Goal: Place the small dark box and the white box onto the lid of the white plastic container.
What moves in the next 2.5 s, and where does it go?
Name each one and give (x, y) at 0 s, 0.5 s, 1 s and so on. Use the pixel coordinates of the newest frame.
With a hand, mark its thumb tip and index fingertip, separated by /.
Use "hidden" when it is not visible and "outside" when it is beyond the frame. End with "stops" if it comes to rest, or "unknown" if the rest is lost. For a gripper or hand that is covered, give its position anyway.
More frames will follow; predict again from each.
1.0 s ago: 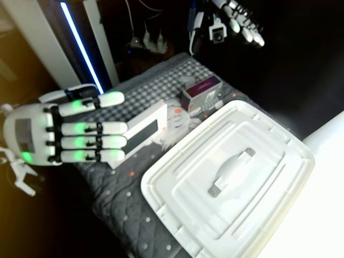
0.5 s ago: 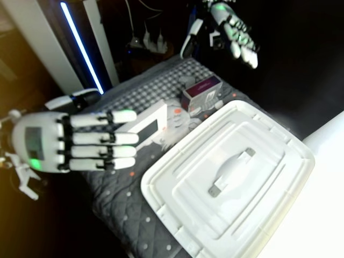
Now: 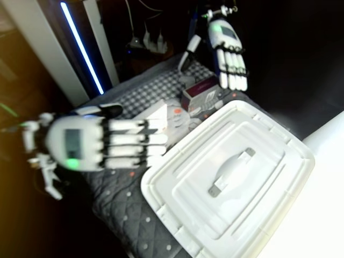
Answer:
small dark box: (202, 95) (202, 95) (198, 88) (205, 86) (227, 111) (255, 148)
flat white box: (137, 134) (137, 134) (134, 130) (140, 130) (164, 127) (200, 196)
left robot hand: (121, 109)/(167, 124) (120, 109)/(166, 134) (124, 124)/(146, 131) (125, 124)/(150, 130) (148, 128)/(172, 140) (173, 129)/(235, 133)
right robot hand: (181, 71)/(224, 88) (177, 79)/(214, 104) (191, 76)/(199, 97) (197, 73)/(207, 95) (220, 95)/(235, 119) (219, 107)/(304, 119)

